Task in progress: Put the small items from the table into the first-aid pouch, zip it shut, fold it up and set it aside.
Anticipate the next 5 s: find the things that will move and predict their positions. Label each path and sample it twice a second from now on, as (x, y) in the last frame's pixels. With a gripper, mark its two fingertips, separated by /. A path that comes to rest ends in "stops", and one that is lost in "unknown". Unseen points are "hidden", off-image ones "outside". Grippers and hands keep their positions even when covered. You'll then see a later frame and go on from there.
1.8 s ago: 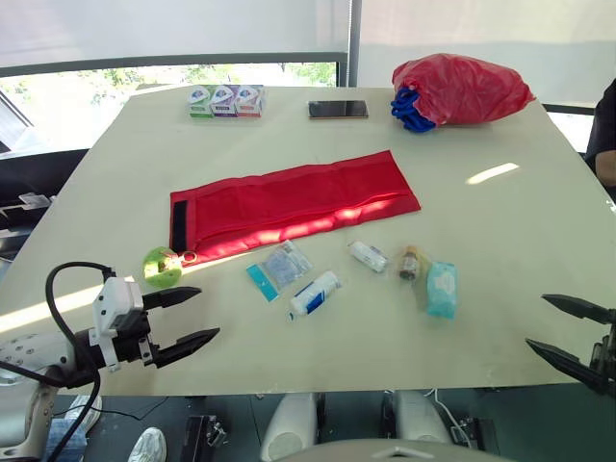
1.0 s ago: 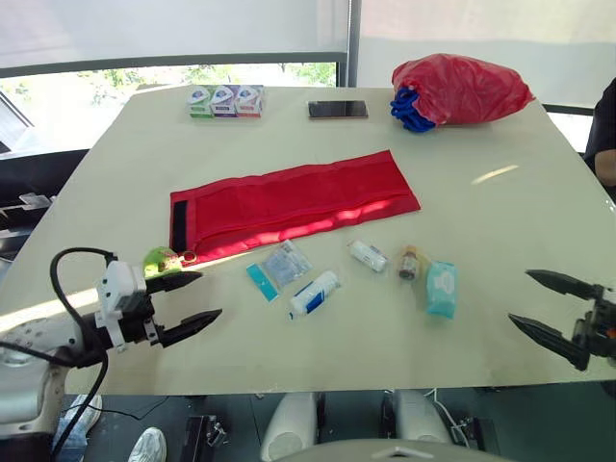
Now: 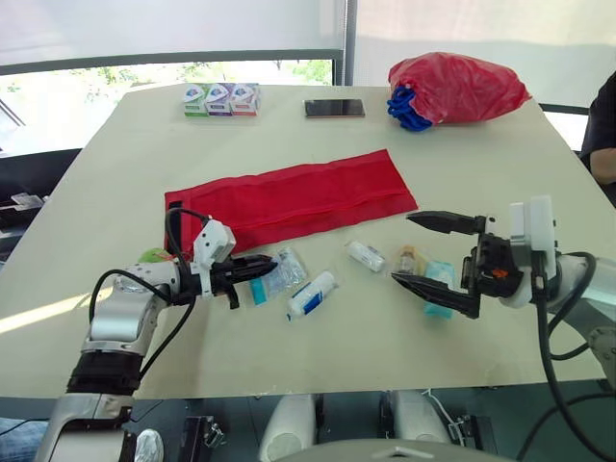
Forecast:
red first-aid pouch: (288, 205) (287, 205) (286, 205) (284, 204) (284, 204) (284, 204) (286, 203) (286, 203) (300, 200) (338, 201) (370, 202)
clear packet with teal strip: (276, 275) (302, 223) (327, 182) (343, 182) (347, 186) (382, 199) (409, 212) (405, 217) (391, 225) (358, 234) (327, 244)
left gripper: (272, 259)/(277, 265) (293, 208)/(299, 212) (314, 168)/(319, 171) (329, 169)/(334, 172) (317, 172)/(328, 180) (248, 192)/(281, 215) (203, 217)/(227, 239) (206, 225)/(214, 236) (228, 223)/(231, 227) (272, 225)/(276, 229) (310, 227)/(314, 230)
right gripper: (405, 217)/(391, 274) (386, 195)/(361, 232) (362, 177)/(335, 194) (330, 175)/(325, 179) (345, 178)/(342, 182) (378, 193)/(375, 197) (403, 206)/(401, 209) (399, 212)/(397, 216) (385, 220)/(382, 223) (353, 227)/(350, 230) (323, 235)/(319, 239)

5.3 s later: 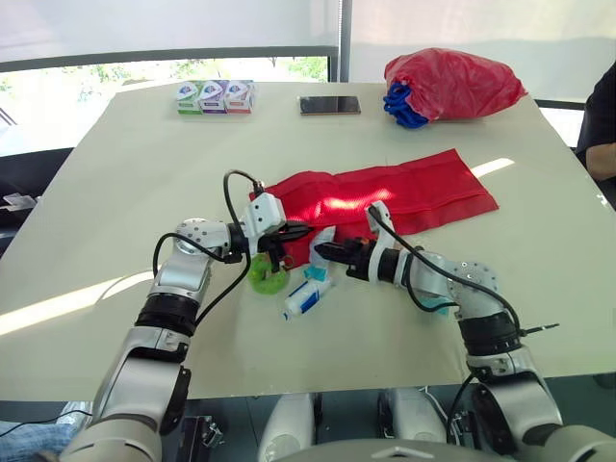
red first-aid pouch: (370, 202) (366, 203) (363, 204) (362, 201) (363, 200) (364, 201) (364, 202) (364, 203) (363, 204) (361, 205) (358, 207)
clear packet with teal strip: (321, 252) (311, 246) (307, 241) (307, 235) (308, 235) (316, 248) (315, 254) (314, 253) (312, 247) (309, 241) (304, 241)
left gripper: (310, 226)/(314, 229) (309, 227)/(313, 231) (308, 226)/(312, 230) (307, 227)/(311, 231) (308, 225)/(312, 229) (305, 227)/(309, 230) (303, 228)/(307, 231) (303, 229)/(307, 232) (304, 228)/(308, 231) (304, 227)/(307, 230) (295, 226)/(299, 230)
right gripper: (317, 244)/(314, 248) (309, 236)/(306, 240) (306, 233)/(304, 237) (309, 227)/(306, 231) (310, 226)/(307, 229) (318, 228)/(315, 232) (319, 250)/(316, 254) (307, 251)/(304, 255) (306, 245)/(303, 248) (305, 239)/(302, 242) (298, 239)/(295, 242)

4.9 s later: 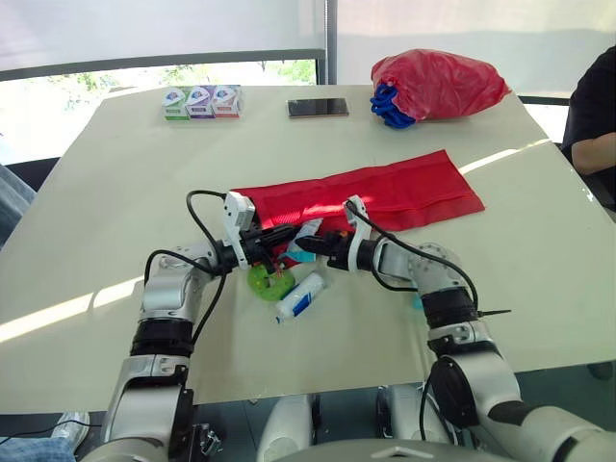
red first-aid pouch: (357, 207) (363, 207) (363, 205) (362, 200) (373, 201) (379, 203) (381, 205) (380, 204) (379, 203) (374, 201) (370, 203)
clear packet with teal strip: (303, 241) (309, 244) (306, 238) (303, 225) (312, 221) (316, 224) (315, 227) (315, 224) (309, 219) (303, 216) (299, 219)
left gripper: (294, 226)/(297, 230) (304, 226)/(308, 229) (306, 226)/(310, 230) (305, 227)/(309, 231) (312, 227)/(316, 231) (313, 227)/(317, 230) (316, 224)/(320, 227) (316, 221)/(320, 224) (316, 221)/(320, 225) (315, 221)/(319, 224) (309, 221)/(313, 225)
right gripper: (297, 239)/(295, 242) (302, 244)/(299, 246) (300, 240)/(297, 244) (300, 229)/(297, 232) (311, 226)/(308, 230) (317, 229)/(314, 233) (326, 237)/(323, 240) (330, 230)/(327, 233) (321, 224)/(318, 228) (316, 222)/(313, 226) (343, 224)/(340, 228)

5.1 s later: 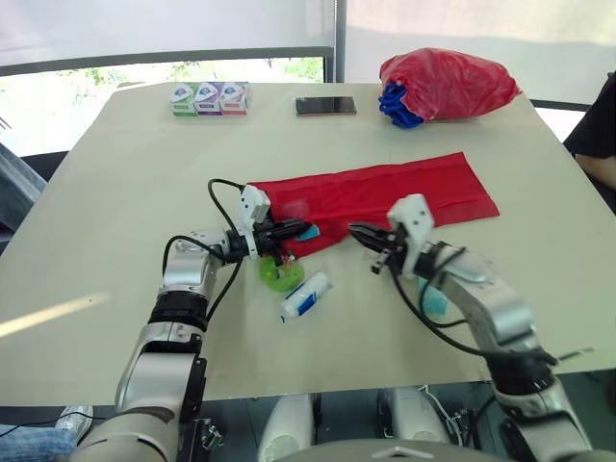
red first-aid pouch: (369, 204) (358, 206) (360, 206) (360, 206) (364, 205) (366, 205) (356, 208) (342, 218) stops
clear packet with teal strip: (298, 219) (279, 215) (280, 212) (278, 208) hidden hidden hidden hidden hidden hidden hidden
large white bandage roll with blue label: (306, 295) (309, 294) (311, 294) (311, 293) (313, 293) (313, 293) (312, 293) (311, 294) (310, 294) (310, 294) (332, 262)
small wrapped bandage roll: hidden (388, 243) (390, 243) (390, 243) (393, 243) (394, 244) (387, 247) (372, 260) (368, 264) hidden hidden
left gripper: (308, 221)/(312, 225) (288, 219)/(292, 222) (287, 215)/(292, 224) (282, 208)/(295, 236) (321, 203)/(333, 229) (351, 202)/(361, 223) (343, 217)/(347, 221) (329, 227)/(333, 231) stops
right gripper: (350, 224)/(347, 228) (425, 240)/(422, 244) (454, 240)/(445, 251) (500, 240)/(468, 273) (509, 243)/(474, 276) (516, 245)/(478, 278) (510, 243)/(473, 278) (485, 247)/(454, 290) (366, 240)/(366, 295) (309, 265)/(321, 311) (333, 247)/(336, 272)

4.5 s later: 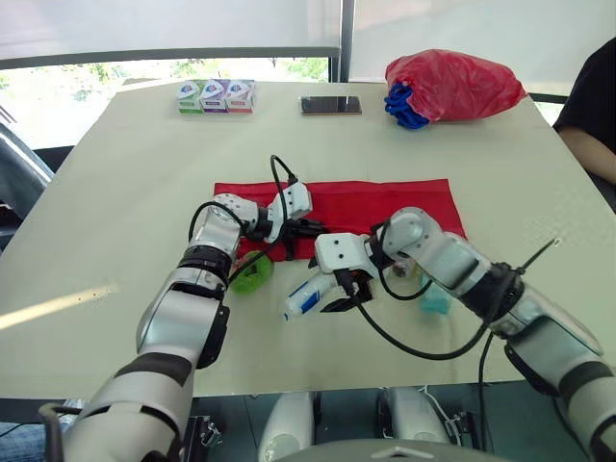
large white bandage roll with blue label: (310, 294) (332, 262) (347, 241) (354, 238) (352, 234) (351, 230) (348, 230) (349, 230) (349, 226) (346, 211) (347, 210)
left gripper: (325, 227)/(329, 231) (328, 225)/(332, 229) (330, 224)/(334, 228) (332, 222)/(336, 226) (334, 223)/(338, 227) (336, 223)/(340, 227) stops
right gripper: (309, 265)/(321, 311) (333, 247)/(336, 272) (350, 235)/(346, 246) (356, 231)/(348, 240) (353, 228)/(345, 235) (350, 225)/(341, 231) (344, 226)/(340, 230) (352, 234)/(348, 237) (359, 243)/(357, 246) (349, 227)/(346, 230) (357, 226)/(355, 230)

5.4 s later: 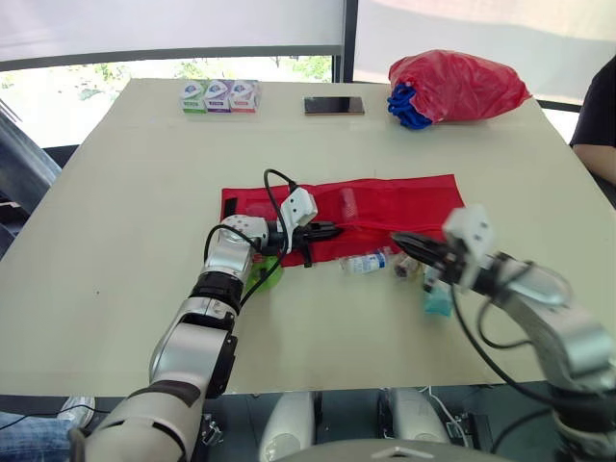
small wrapped bandage roll: (366, 263) (364, 263) (364, 263) (367, 263) (365, 262) (364, 259) (372, 248) (373, 232) (375, 231) (372, 230) (369, 230)
right gripper: (394, 232)/(391, 236) (550, 279)/(522, 323) (503, 259)/(480, 305) (438, 244)/(422, 291) (366, 243)/(362, 280) (371, 253)/(369, 266) (380, 244)/(374, 255) (380, 229)/(373, 239) (381, 228)/(374, 238) (376, 226)/(367, 238) (372, 225)/(362, 238)

